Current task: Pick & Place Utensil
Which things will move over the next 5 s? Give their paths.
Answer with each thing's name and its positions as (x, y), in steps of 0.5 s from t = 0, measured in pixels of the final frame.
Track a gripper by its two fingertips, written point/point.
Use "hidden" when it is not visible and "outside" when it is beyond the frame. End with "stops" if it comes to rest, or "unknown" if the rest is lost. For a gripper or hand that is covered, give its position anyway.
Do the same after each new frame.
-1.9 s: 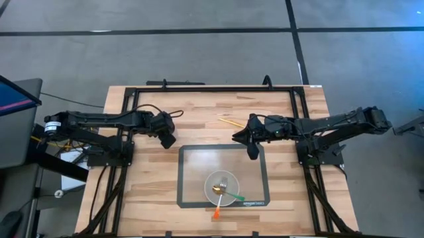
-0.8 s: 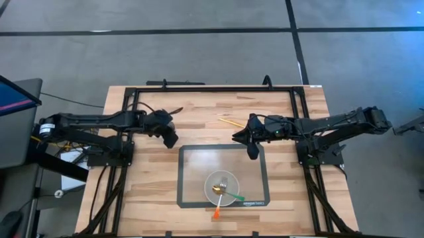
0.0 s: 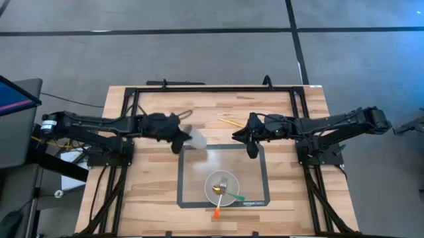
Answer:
grey cup: (195, 138) (198, 159) (197, 157) stops
yellow straw: (238, 125) (238, 125) (238, 125) (238, 125) (238, 125) (239, 127) (240, 130) (243, 135) (219, 141) (203, 143) (186, 144)
robot's left gripper: (191, 137)/(191, 137) (198, 162)/(198, 162) (198, 160)/(198, 161) (199, 158)/(200, 161) (203, 152)/(204, 156) (196, 137)/(198, 142) (193, 140)/(194, 144) (193, 140)/(194, 144) (192, 139)/(193, 143) (185, 141)/(186, 145) (181, 136)/(182, 140)
robot's right gripper: (232, 139)/(232, 136) (232, 139)/(232, 136) (232, 140)/(232, 137) (232, 136)/(232, 134) (238, 126)/(239, 124) (231, 127)/(234, 122) (229, 125)/(232, 122) (226, 124)/(226, 123) (212, 130)/(212, 129) (200, 142)/(200, 142) (187, 143)/(187, 143)

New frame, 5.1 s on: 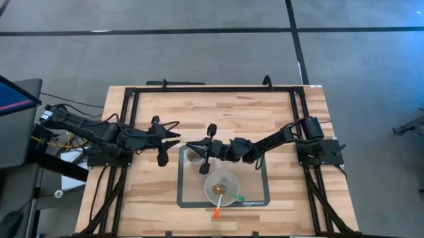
robot's left gripper: (181, 135)/(182, 140) (181, 136)/(182, 140) (178, 135)/(179, 139) (166, 125)/(168, 129) (153, 130)/(153, 134) (151, 138)/(150, 143) (156, 138)/(156, 143) (158, 139)/(157, 144) (161, 147)/(160, 151) (165, 140)/(165, 145) (166, 139)/(165, 143)
robot's right gripper: (186, 143)/(186, 143) (184, 147)/(186, 138) (211, 140)/(215, 128) (247, 135)/(250, 126) (258, 140)/(258, 133) (261, 138)/(261, 134) (263, 134)/(263, 132) (264, 131)/(264, 130) (265, 126)/(265, 125) (265, 124)/(265, 124) (265, 122)/(265, 121)

